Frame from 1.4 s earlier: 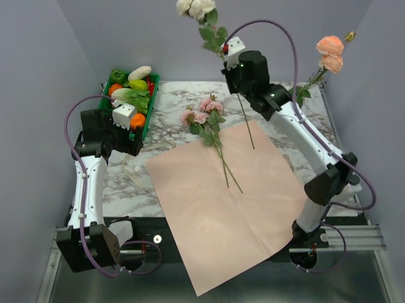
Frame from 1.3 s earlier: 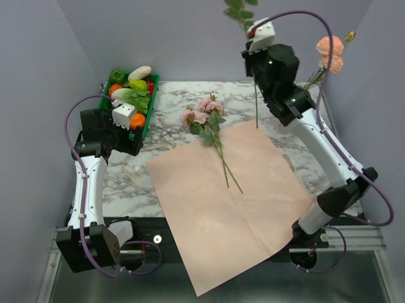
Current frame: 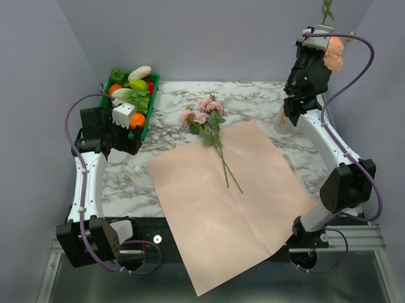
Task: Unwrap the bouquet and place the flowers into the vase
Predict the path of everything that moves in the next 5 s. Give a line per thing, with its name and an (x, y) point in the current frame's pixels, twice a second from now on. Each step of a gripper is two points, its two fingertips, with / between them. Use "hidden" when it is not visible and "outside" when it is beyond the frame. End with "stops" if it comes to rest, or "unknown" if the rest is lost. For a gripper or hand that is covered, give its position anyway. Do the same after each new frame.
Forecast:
white rose stem: (320, 38) (314, 39) (308, 40) (302, 42) stops
pink rose stem: (215, 133) (215, 133) (215, 133) (215, 133) (215, 133) (216, 133) (218, 132) (231, 117) (290, 58) (326, 39) (333, 44)
robot's right gripper: (321, 30)/(321, 30) (302, 51)/(316, 55) (274, 80)/(296, 83) (227, 128)/(239, 124) (215, 141)/(224, 137) (219, 141)/(226, 137) (216, 142)/(220, 140) (225, 126)/(225, 126) (261, 61)/(261, 61) (343, 27)/(343, 27) (331, 43)/(331, 43)

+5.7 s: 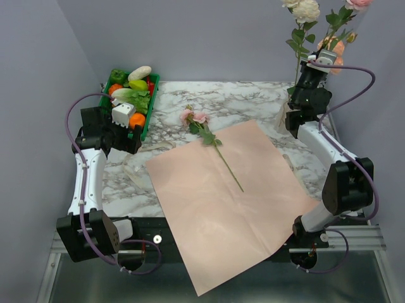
pink rose stem: (329, 43) (327, 43) (323, 47) (318, 61) (300, 58) (281, 56) (270, 55) (269, 57) (279, 55) (294, 56) (292, 65)
robot's right gripper: (325, 44)/(325, 44) (325, 40)/(325, 40) (314, 59)/(314, 59) (282, 74)/(307, 77) (286, 62)/(309, 64) (278, 81)/(302, 82) (290, 81)/(302, 83) (263, 87)/(263, 87) (275, 50)/(275, 50) (284, 59)/(286, 59) (236, 118)/(251, 112)

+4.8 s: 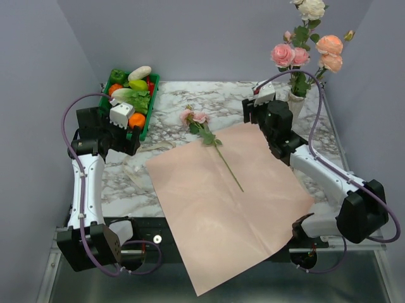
pink rose stem: (209, 141) (209, 141) (209, 141) (209, 141) (207, 140) (224, 75) (323, 32) (334, 40) (333, 41) (329, 42) (318, 47)
robot's right gripper: (244, 104)/(260, 99) (225, 131)/(238, 125) (213, 151)/(225, 143) (211, 146)/(217, 142) (211, 145)/(211, 144) (213, 96)/(213, 96) (321, 19)/(321, 19) (335, 34)/(335, 34) (335, 36)/(335, 36) (326, 44)/(326, 44) (306, 59)/(326, 64)

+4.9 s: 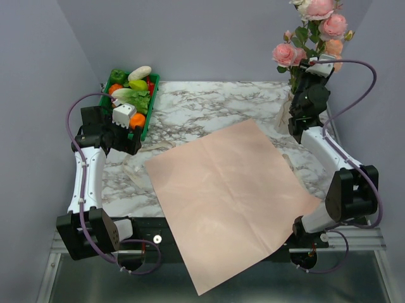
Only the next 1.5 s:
pink rose stem: (320, 44) (311, 60) (308, 67) (308, 67)
robot's right gripper: (309, 57)/(324, 61) (299, 73)/(320, 79) (285, 105)/(308, 111) (265, 129)/(286, 127)

